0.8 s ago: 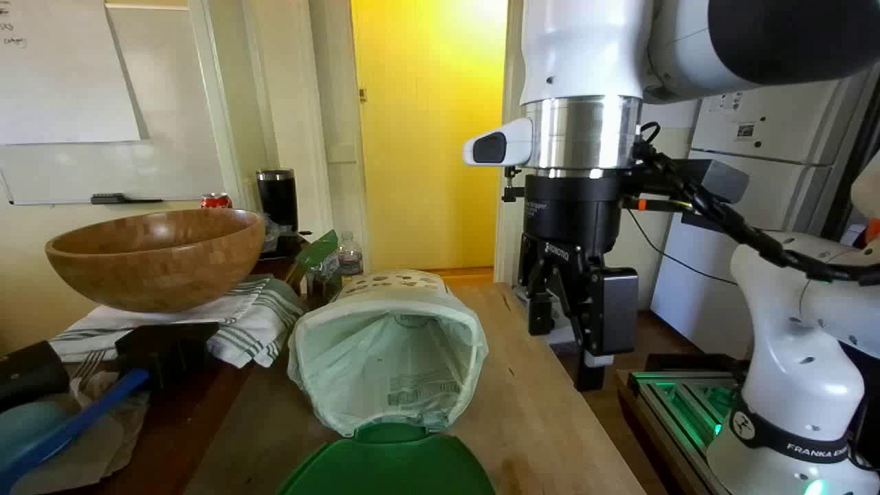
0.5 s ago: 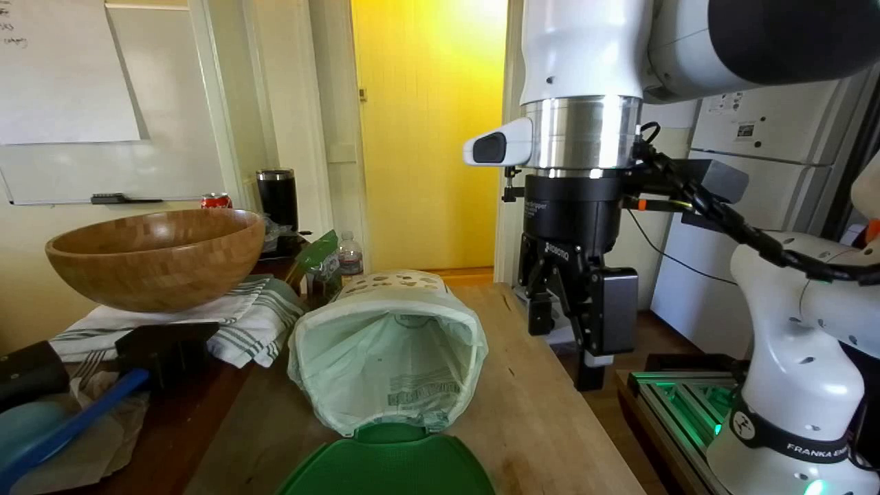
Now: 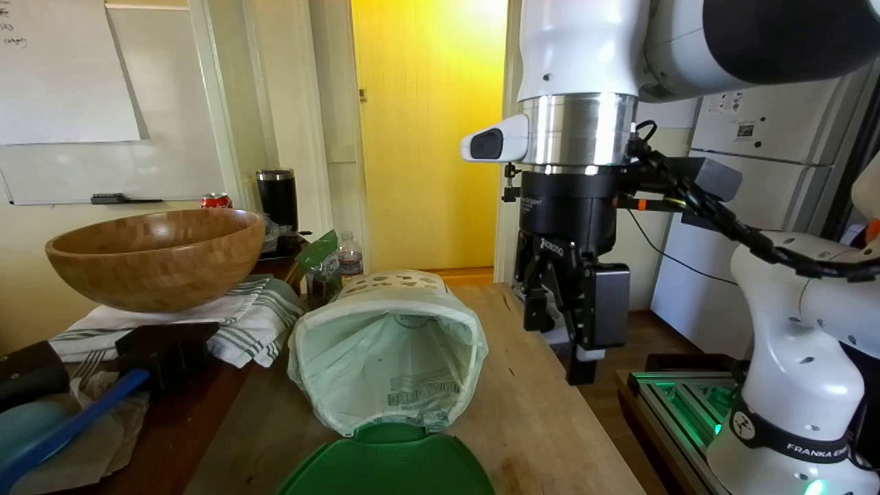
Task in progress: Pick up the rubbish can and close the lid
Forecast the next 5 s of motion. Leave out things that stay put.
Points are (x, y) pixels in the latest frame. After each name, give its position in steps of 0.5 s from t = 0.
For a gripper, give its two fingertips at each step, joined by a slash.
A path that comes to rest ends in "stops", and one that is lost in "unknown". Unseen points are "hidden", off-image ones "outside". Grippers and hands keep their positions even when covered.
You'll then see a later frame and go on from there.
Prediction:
white rubbish can with liner: (389, 349) (389, 349) (389, 349) (389, 349) (389, 350) (390, 350) (390, 350) (387, 353) (385, 353) (386, 357) (388, 372)
green rubbish can lid: (388, 481) (388, 481) (388, 481) (388, 481) (391, 480) (398, 479) (404, 478) (418, 473) (420, 466) (388, 372) (366, 311)
gripper: (533, 329)/(576, 378) (490, 293)/(513, 336) (464, 260)/(471, 306) (437, 250)/(438, 299) (424, 261)/(425, 312) (420, 274)/(422, 324) (418, 292)/(419, 316) (415, 289)/(415, 299) (414, 288)/(413, 296) (419, 290)/(418, 296) (428, 316)/(426, 319)

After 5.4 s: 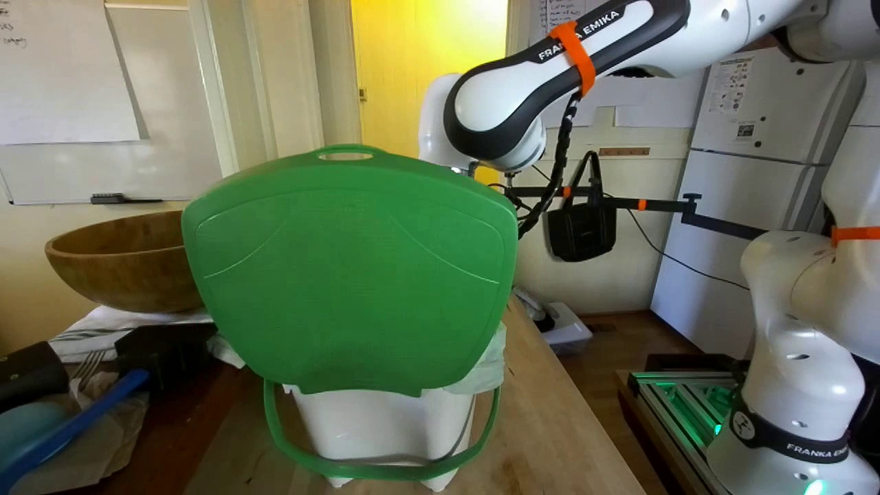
green rubbish can lid: (352, 271) (363, 262) (366, 260) (366, 260) (366, 260) (366, 260) (366, 260) (366, 260) (372, 277) (388, 330) (388, 330)
gripper: (432, 324)/(430, 326) (439, 321)/(435, 330) (438, 298)/(432, 316) (442, 251)/(439, 268) (473, 188)/(472, 201) (477, 142)/(473, 147) (439, 140)/(434, 143) (406, 169)/(403, 171) (415, 171)/(403, 186) (451, 182)/(436, 205) (452, 172)/(438, 192)

